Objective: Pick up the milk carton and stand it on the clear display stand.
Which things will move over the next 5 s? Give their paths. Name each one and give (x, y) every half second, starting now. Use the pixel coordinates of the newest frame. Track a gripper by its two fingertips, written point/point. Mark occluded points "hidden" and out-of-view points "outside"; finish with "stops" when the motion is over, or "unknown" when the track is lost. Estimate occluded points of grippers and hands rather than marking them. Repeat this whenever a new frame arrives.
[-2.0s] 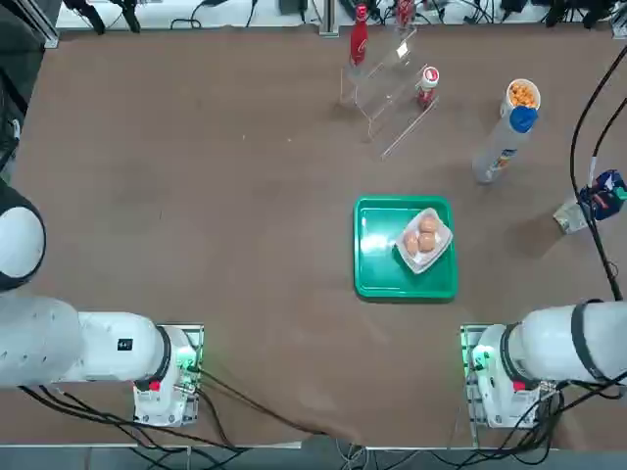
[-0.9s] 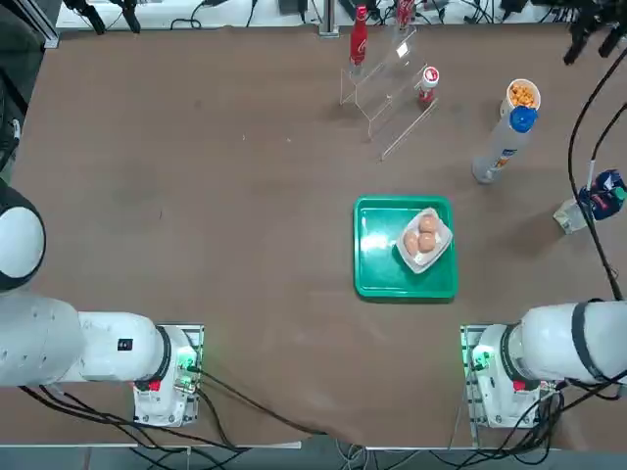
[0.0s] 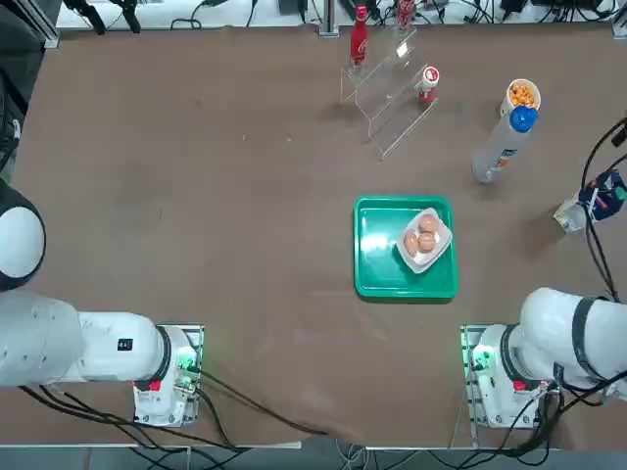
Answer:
blue and white milk carton: (591, 202) (591, 202) (591, 202) (591, 202) (591, 202) (591, 200) (592, 198) (609, 170) (607, 105) (564, 55) (490, 47)
right gripper: (615, 144)/(625, 143) (618, 170)/(625, 173) (610, 186)/(625, 196) (601, 193)/(624, 208) (596, 197)/(612, 211) (596, 195)/(607, 209) (598, 192)/(607, 206) (617, 160)/(625, 173) (616, 86)/(625, 98) (569, 32)/(587, 43) (489, 25)/(506, 33)

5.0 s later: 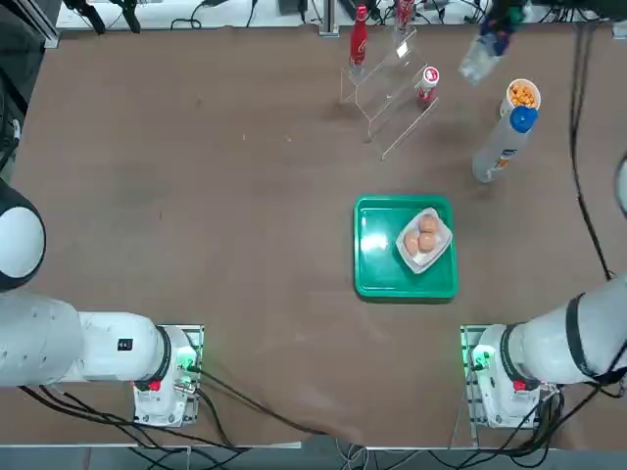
blue and white milk carton: (490, 47) (444, 44) (419, 46) (413, 49) (408, 52) stops
right gripper: (489, 25)/(506, 33) (442, 23)/(459, 30) (415, 29)/(433, 36) (408, 35)/(426, 42) (400, 41)/(419, 48) (395, 42)/(416, 47) (397, 26)/(422, 28) (400, 14)/(427, 16) outside outside outside

